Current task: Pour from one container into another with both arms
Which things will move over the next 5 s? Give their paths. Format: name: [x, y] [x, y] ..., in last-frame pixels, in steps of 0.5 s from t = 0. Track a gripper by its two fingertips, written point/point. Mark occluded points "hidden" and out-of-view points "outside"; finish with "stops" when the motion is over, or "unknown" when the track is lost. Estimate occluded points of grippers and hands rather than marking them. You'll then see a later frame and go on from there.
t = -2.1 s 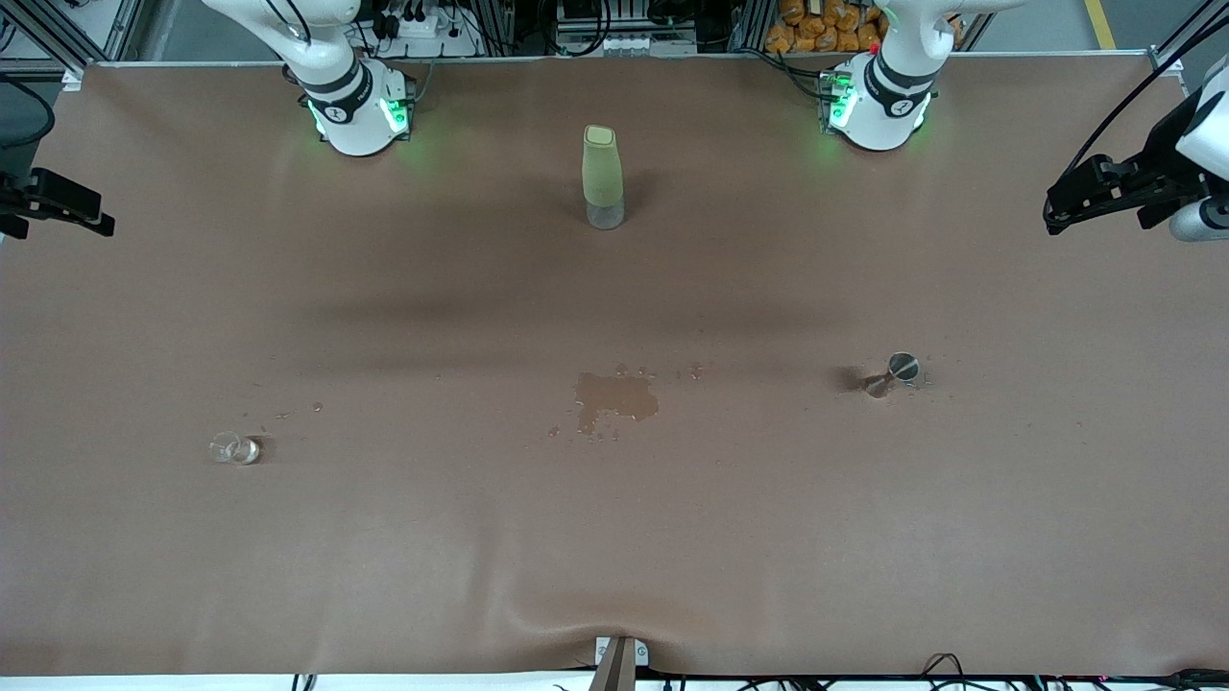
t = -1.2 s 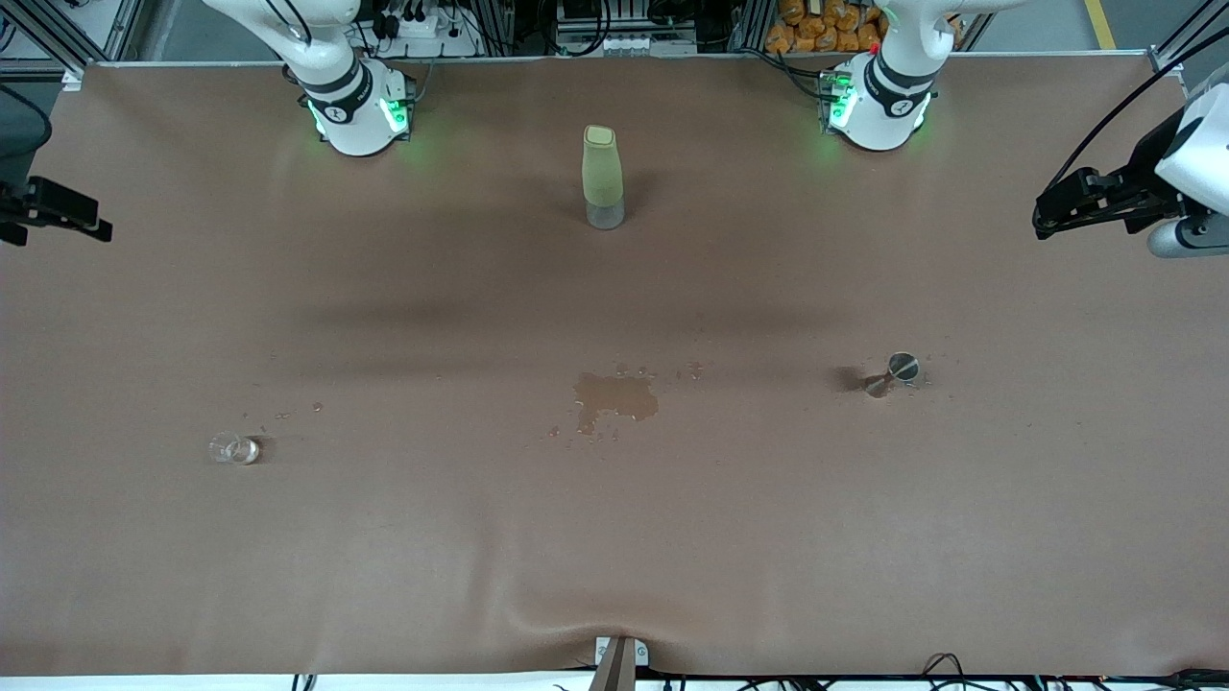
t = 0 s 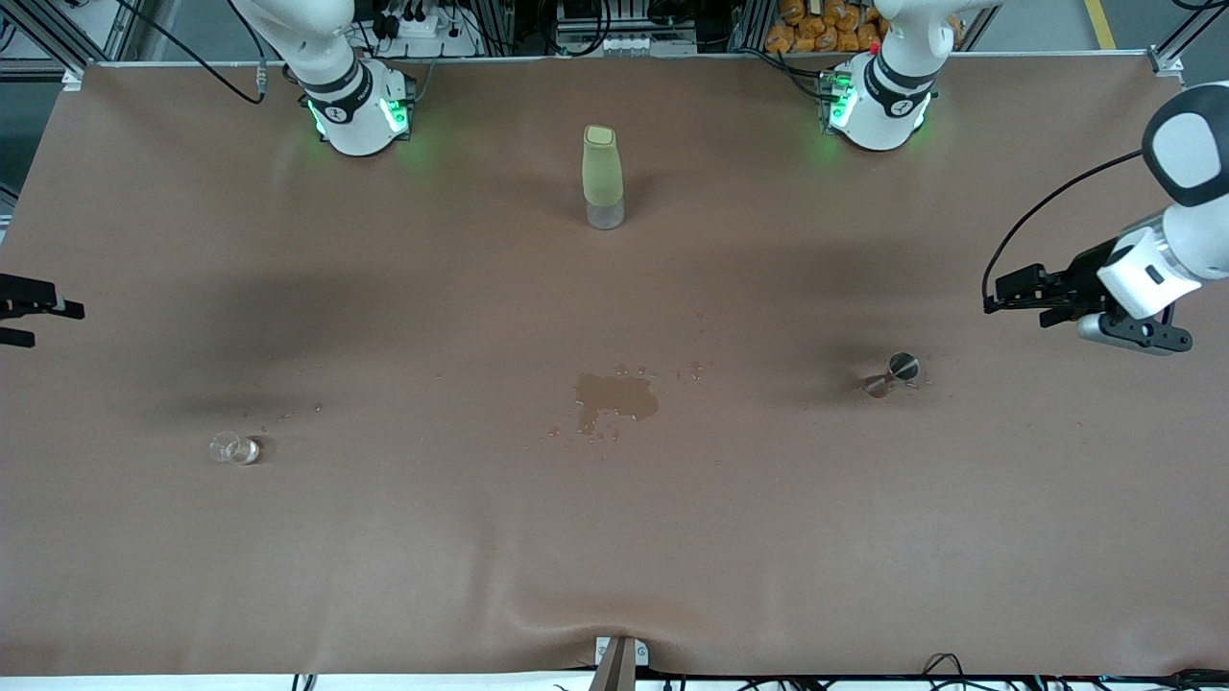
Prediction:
robot's left gripper: [988, 309]/[1039, 322] [984, 291]/[1020, 315] [980, 297]/[1003, 334] [964, 320]/[975, 366] [946, 350]/[952, 398] [915, 358]/[922, 401] [903, 353]/[908, 393] [896, 355]/[901, 390] [892, 357]/[895, 389] [888, 359]/[891, 389] [883, 362]/[887, 388]
robot's right gripper: [37, 340]/[83, 314] [73, 374]/[106, 335] [115, 395]/[138, 349] [143, 410]/[161, 361] [179, 421]/[193, 371] [205, 434]/[220, 384] [207, 449]/[226, 400] [189, 461]/[216, 413] [198, 470]/[227, 424] [206, 475]/[236, 429] [217, 480]/[246, 433]

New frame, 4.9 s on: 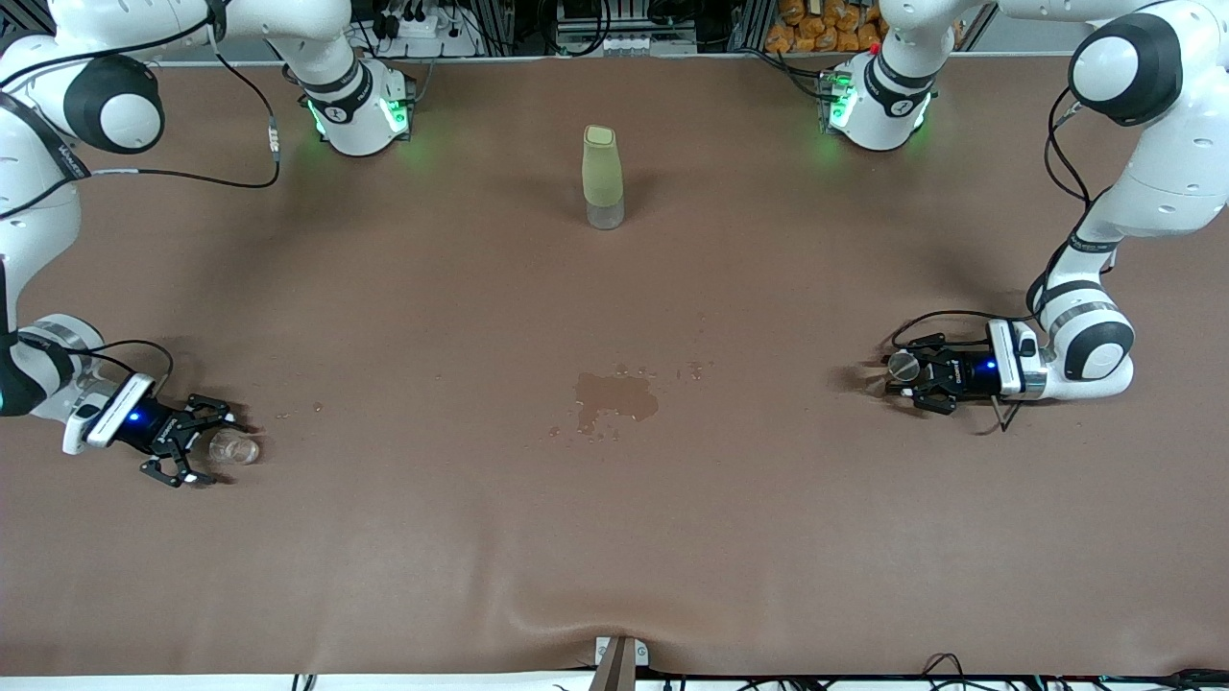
small clear glass cup: [234, 449] [234, 449] [234, 449] [234, 449] [234, 449] [234, 448] [234, 448] [241, 453] [298, 464] [423, 473] [513, 471]
steel jigger: [893, 374] [893, 374] [893, 374] [892, 374] [888, 375] [866, 380] [810, 386] [727, 390] [661, 395] [628, 400] [619, 403]
robot's left gripper: [884, 361]/[887, 388] [879, 364]/[882, 386] [882, 369]/[884, 386] [882, 371]/[884, 385] [881, 375]/[883, 385] [860, 377]/[861, 388] [798, 381]/[797, 392] [718, 393]/[717, 405] [645, 395]/[645, 407] [622, 398]/[621, 410] [616, 400]/[616, 412]
robot's right gripper: [215, 480]/[244, 433] [225, 482]/[254, 436] [241, 485]/[268, 438] [243, 485]/[270, 438] [245, 484]/[272, 437] [262, 469]/[272, 452] [265, 465]/[270, 457] [267, 466]/[271, 458] [330, 477]/[332, 468] [476, 483]/[477, 473] [556, 483]/[558, 472]

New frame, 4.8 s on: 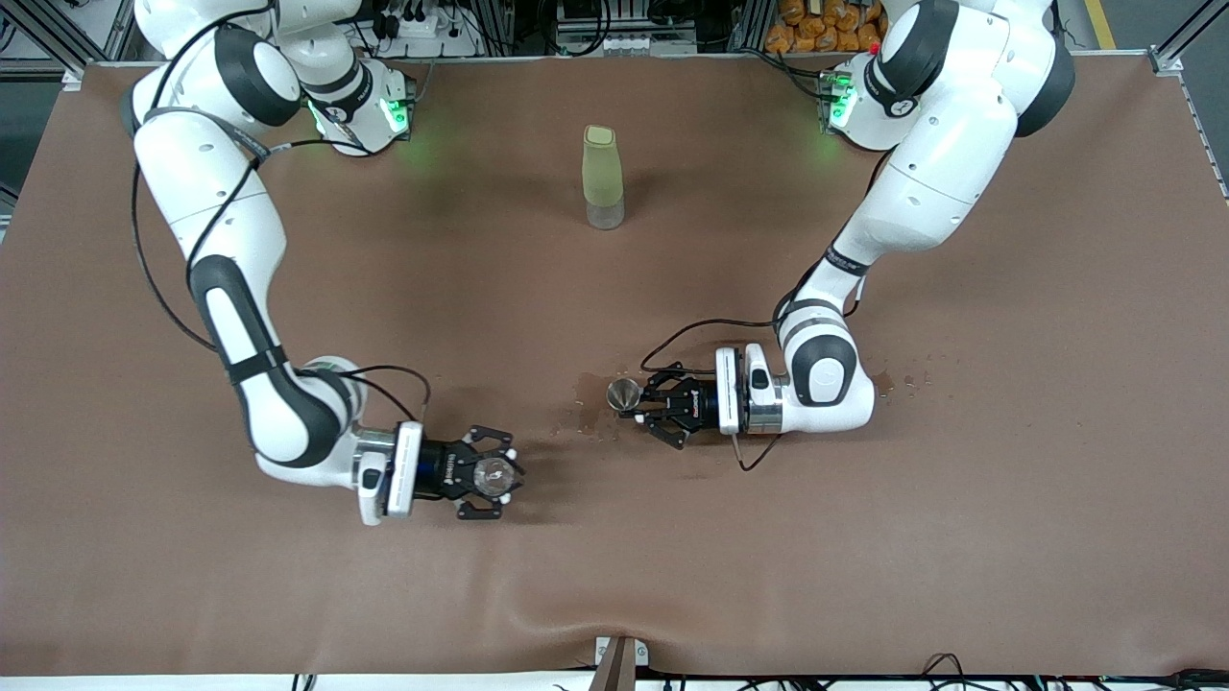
small clear glass cup: [494, 476] [551, 460] [577, 430] [601, 388] [597, 364] [613, 330] stops
robot's right gripper: [533, 483]/[534, 473] [592, 466]/[593, 455] [617, 445]/[618, 434] [642, 387]/[642, 376] [637, 364]/[638, 354] [653, 330]/[655, 319] [649, 335]/[651, 325] [648, 332]/[651, 324] [649, 329]/[651, 321] stops

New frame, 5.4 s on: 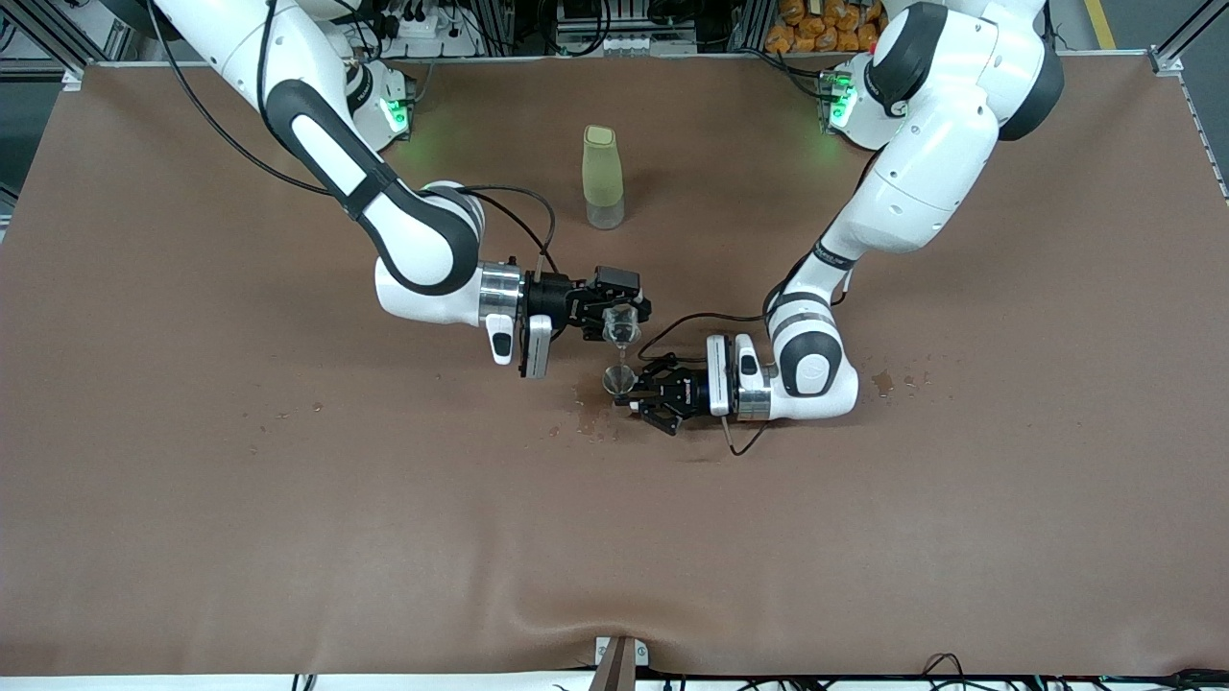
small clear glass cup: [620, 324] [620, 324] [621, 324] [622, 327] [622, 330] [624, 329] [626, 326] [628, 324] [615, 335] [571, 366] [504, 404]
steel jigger: [618, 390] [619, 385] [622, 386] [624, 386] [624, 385] [623, 382] [621, 380] [620, 377] [620, 373] [639, 379] [694, 386]
robot's left gripper: [614, 389]/[614, 400] [613, 382]/[613, 393] [616, 384]/[616, 395] [619, 385]/[618, 397] [616, 383]/[616, 394] [615, 381]/[614, 392] [614, 379]/[613, 391] [613, 374]/[613, 386] [614, 371]/[614, 383] [623, 376]/[622, 388] [685, 386]/[684, 398]
robot's right gripper: [659, 313]/[662, 307] [661, 311]/[663, 305] [661, 310]/[663, 305] [661, 310]/[664, 306] [663, 312]/[665, 308] [664, 312]/[666, 309] [667, 308]/[669, 306] [672, 304]/[673, 303] [663, 313]/[664, 310] [610, 355]/[613, 348] [548, 401]/[551, 394]

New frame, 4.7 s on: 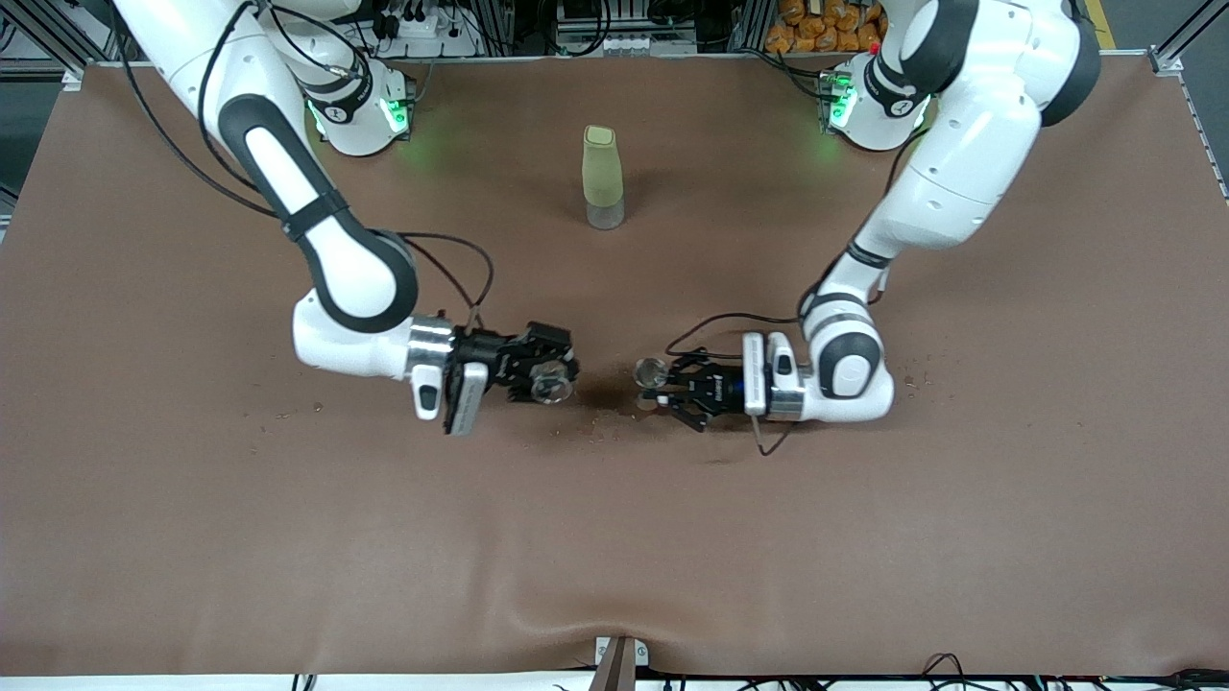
small clear glass cup: [551, 380] [477, 418] [403, 438] [329, 448] [296, 451] [283, 445] [272, 440] stops
steel jigger: [649, 382] [720, 388] [782, 384] [847, 376] [876, 376] [882, 376] [892, 374] stops
robot's left gripper: [641, 381]/[641, 393] [714, 388]/[714, 400] [776, 380]/[775, 391] [839, 371]/[838, 383] [867, 371]/[867, 382] [873, 371]/[873, 382] [883, 371]/[883, 383] [889, 368]/[890, 379] [893, 351]/[893, 391] [937, 345]/[934, 395] [1004, 358]/[1004, 408]
robot's right gripper: [586, 374]/[589, 367] [520, 419]/[523, 411] [434, 441]/[437, 432] [358, 454]/[360, 446] [327, 460]/[329, 452] [310, 457]/[313, 448] [299, 464]/[309, 426] [282, 474]/[297, 424] [257, 471]/[270, 418] [251, 471]/[262, 416] [272, 473]/[286, 414]

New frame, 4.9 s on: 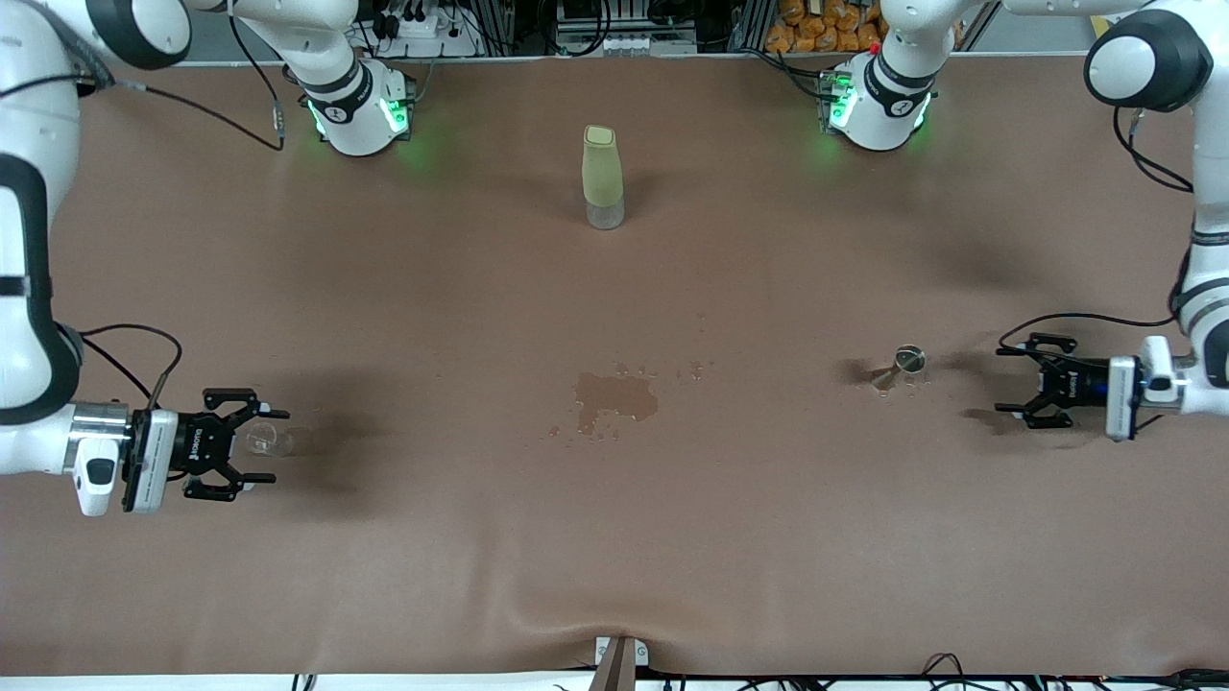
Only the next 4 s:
robot's left gripper: [997, 355]/[996, 406] [1015, 380]/[1022, 426] [1008, 341]/[1061, 384] [960, 324]/[1036, 344] [1060, 298]/[1146, 309] [1080, 244]/[1163, 245] [1080, 223]/[1163, 219] [1065, 232]/[1146, 227] [1051, 238]/[1130, 234]
robot's right gripper: [275, 476]/[287, 417] [251, 437]/[277, 375] [180, 382]/[218, 325] [114, 320]/[172, 281] [70, 280]/[140, 267] [58, 247]/[133, 251] [26, 245]/[105, 247] [34, 246]/[111, 248] [41, 245]/[117, 249]

